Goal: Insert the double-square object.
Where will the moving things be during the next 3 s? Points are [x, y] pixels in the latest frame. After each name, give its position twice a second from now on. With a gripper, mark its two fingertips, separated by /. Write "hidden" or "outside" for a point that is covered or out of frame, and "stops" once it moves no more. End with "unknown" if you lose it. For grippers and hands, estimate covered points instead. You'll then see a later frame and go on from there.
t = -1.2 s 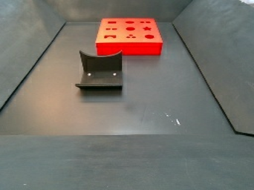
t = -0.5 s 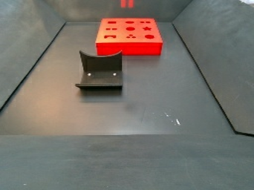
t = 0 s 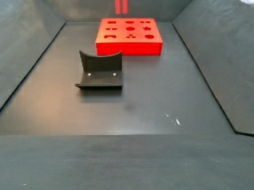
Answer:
red two-pronged double-square peg: [121, 3] [114, 6] [110, 8] [109, 11] [109, 14] [109, 20] [110, 25]
robot gripper: outside outside outside outside [101, 4]/[115, 4] [102, 11]/[115, 11] [102, 18]/[115, 18]

